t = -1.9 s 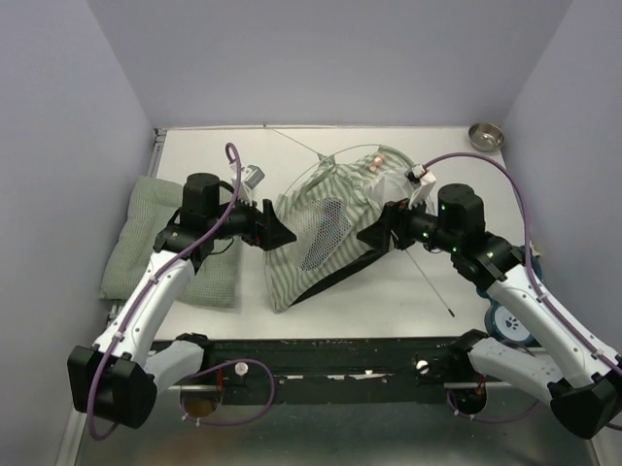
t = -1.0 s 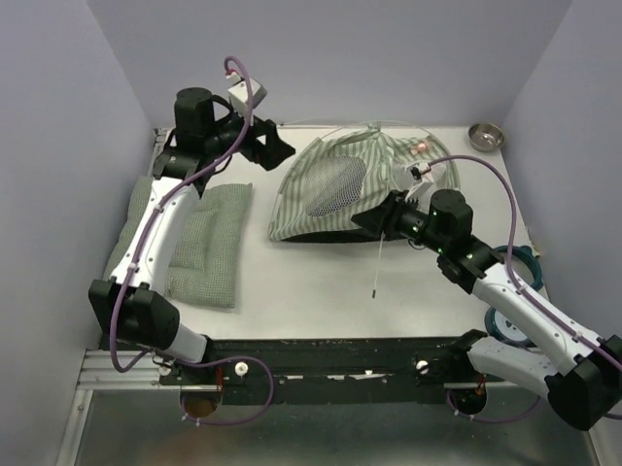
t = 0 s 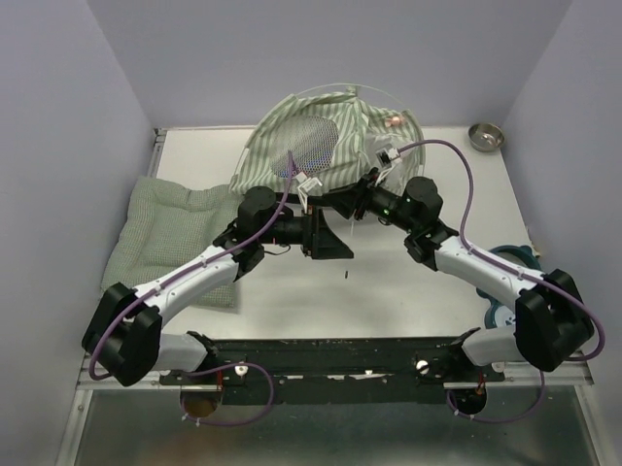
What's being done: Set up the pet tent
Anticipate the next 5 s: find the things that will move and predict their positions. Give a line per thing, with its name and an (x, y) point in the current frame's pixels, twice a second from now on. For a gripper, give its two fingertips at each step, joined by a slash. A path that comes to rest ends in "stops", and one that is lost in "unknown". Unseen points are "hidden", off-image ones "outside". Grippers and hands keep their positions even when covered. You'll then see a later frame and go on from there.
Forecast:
green striped pet tent: (330, 149) (325, 145) (328, 147) (333, 149) (337, 150) (339, 150) (341, 150) (356, 167) (322, 161) (282, 147) (273, 125)
robot's left gripper: (350, 250)/(354, 254) (356, 253)/(356, 253) (352, 251)/(352, 251) (349, 243)/(349, 243) (348, 241)/(348, 241) (348, 241)/(348, 241) (352, 219)/(352, 219) (355, 208)/(355, 208) (328, 231)/(328, 231) (341, 214)/(341, 214) (336, 178)/(336, 178)
robot's right gripper: (324, 195)/(330, 190) (319, 192)/(325, 187) (322, 211)/(338, 194) (352, 220)/(368, 200) (364, 217)/(380, 204) (354, 195)/(360, 189) (347, 214)/(347, 214) (347, 241)/(347, 241) (317, 211)/(317, 211) (333, 227)/(333, 227) (347, 217)/(349, 211)

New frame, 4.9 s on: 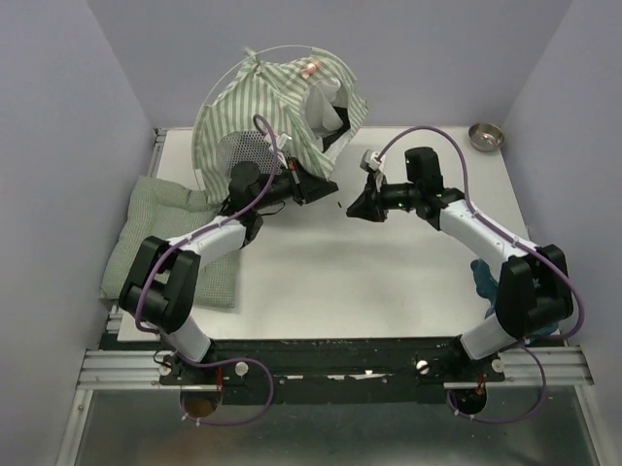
green striped pet tent: (273, 127) (271, 116) (270, 114) (267, 115) (266, 119) (265, 122) (263, 124) (262, 127) (269, 128) (274, 129) (281, 128)
robot's left gripper: (336, 184)/(336, 184) (337, 170)/(337, 170) (335, 165)/(335, 165) (332, 158)/(332, 158) (326, 162)/(326, 162) (323, 162)/(323, 162) (323, 161)/(323, 161) (323, 164)/(323, 164) (326, 174)/(326, 174) (328, 185)/(328, 185) (327, 187)/(327, 187)
robot's right gripper: (347, 213)/(348, 210) (345, 216)/(356, 194) (331, 195)/(343, 174) (323, 184)/(324, 184) (328, 195)/(328, 195) (328, 195)/(328, 195) (326, 198)/(326, 198) (324, 201)/(324, 201) (324, 204)/(324, 204) (324, 211)/(325, 207) (325, 210)/(325, 209)

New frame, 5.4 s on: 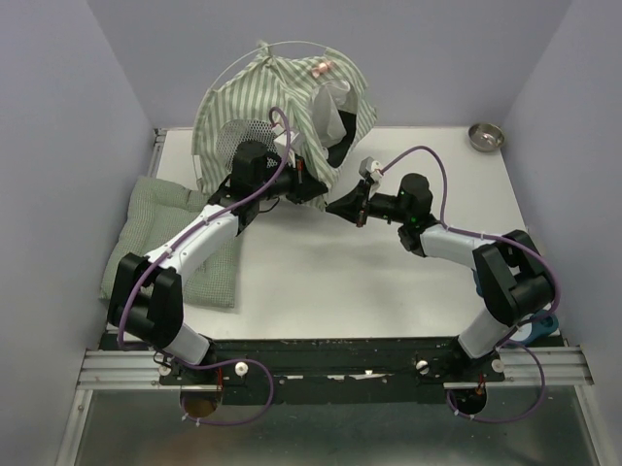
green striped pet tent: (280, 129) (286, 130) (273, 120) (268, 121) (273, 116) (273, 113) (272, 115) (272, 116) (271, 118) stops
robot's left gripper: (326, 187)/(326, 187) (327, 190)/(327, 190) (311, 193)/(311, 193) (310, 187)/(310, 187) (319, 170)/(319, 170) (320, 165)/(320, 165) (320, 161)/(320, 161) (315, 161)/(315, 161) (315, 160)/(315, 160) (315, 164)/(315, 164) (315, 167)/(315, 167)
robot's right gripper: (325, 208)/(325, 208) (326, 210)/(326, 210) (328, 213)/(328, 213) (324, 219)/(329, 203) (317, 206)/(325, 183) (312, 195)/(319, 176) (315, 185)/(315, 185) (319, 190)/(319, 190) (318, 193)/(318, 193) stops

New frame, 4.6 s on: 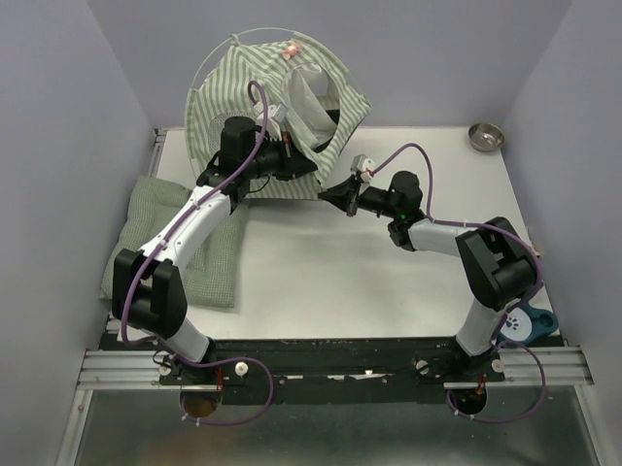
green striped pet tent: (271, 120) (273, 122) (275, 124) (274, 125) (272, 127) (275, 129) (279, 131) (279, 132) stops
robot's left gripper: (315, 165)/(315, 165) (315, 169)/(315, 169) (315, 172)/(315, 172) (316, 170)/(316, 170) (313, 171)/(313, 171) (317, 173)/(317, 173) (321, 182)/(321, 182) (320, 185)/(320, 185) (320, 185)/(320, 185) (318, 190)/(318, 190) (317, 196)/(317, 196)
robot's right gripper: (318, 194)/(318, 194) (318, 196)/(318, 196) (317, 201)/(317, 201) (318, 201)/(318, 201) (319, 204)/(319, 204) (318, 205)/(318, 205) (318, 208)/(318, 208) (316, 212)/(318, 207) (315, 209)/(316, 206) stops

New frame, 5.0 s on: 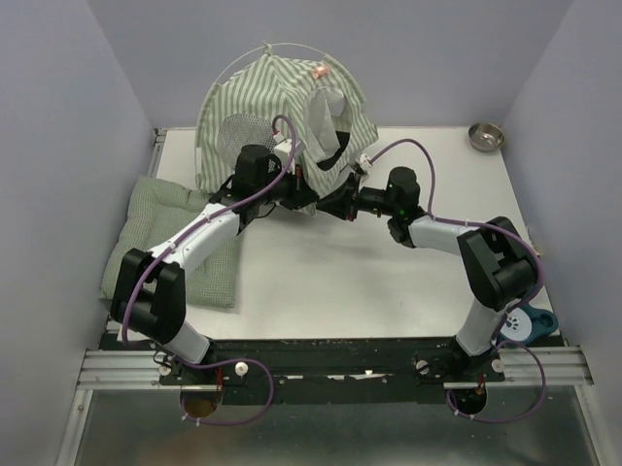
green striped pet tent: (282, 135) (281, 133) (277, 129) (274, 130) (276, 132) (278, 137) (281, 141) (283, 146) (286, 156) stops
robot's left gripper: (317, 196)/(317, 196) (318, 194)/(318, 194) (314, 191)/(314, 191) (298, 177)/(320, 182) (259, 133)/(279, 137) (258, 92)/(274, 88) (272, 82)/(275, 80) (284, 98)/(284, 98) (296, 126)/(296, 126) (297, 126)/(297, 126) (297, 135)/(297, 135)
robot's right gripper: (315, 206)/(316, 203) (314, 206)/(316, 199) (312, 197)/(312, 197) (315, 195)/(315, 195) (317, 198)/(317, 198) (316, 200)/(316, 200) (315, 201)/(315, 201) (314, 201)/(314, 201) (305, 183)/(311, 173) (290, 197)/(296, 186) (290, 178)/(290, 178)

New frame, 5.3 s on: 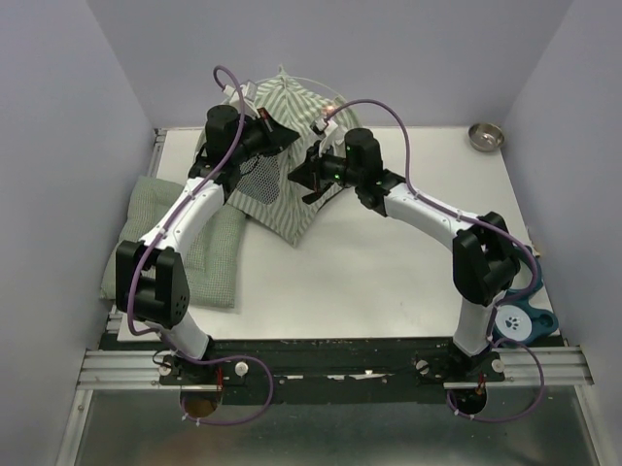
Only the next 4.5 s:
green striped pet tent: (285, 157) (299, 150) (344, 168) (362, 175) (364, 170) (369, 148) (347, 161) (339, 184) (330, 182) (327, 172)
robot's left gripper: (299, 135)/(299, 135) (252, 106)/(276, 111) (207, 109)/(237, 118) (194, 136)/(224, 132) (183, 151)/(215, 146) (179, 160)/(213, 155) (194, 139)/(228, 147) (233, 221)/(256, 226) (283, 276)/(293, 283) (323, 316)/(325, 324)
robot's right gripper: (290, 173)/(291, 173) (331, 153)/(331, 153) (385, 145)/(393, 123) (399, 105)/(429, 95) (323, 127)/(353, 122) (344, 122)/(344, 122) (388, 116)/(388, 116) (367, 143)/(367, 143) (357, 124)/(357, 124) (356, 111)/(356, 111)

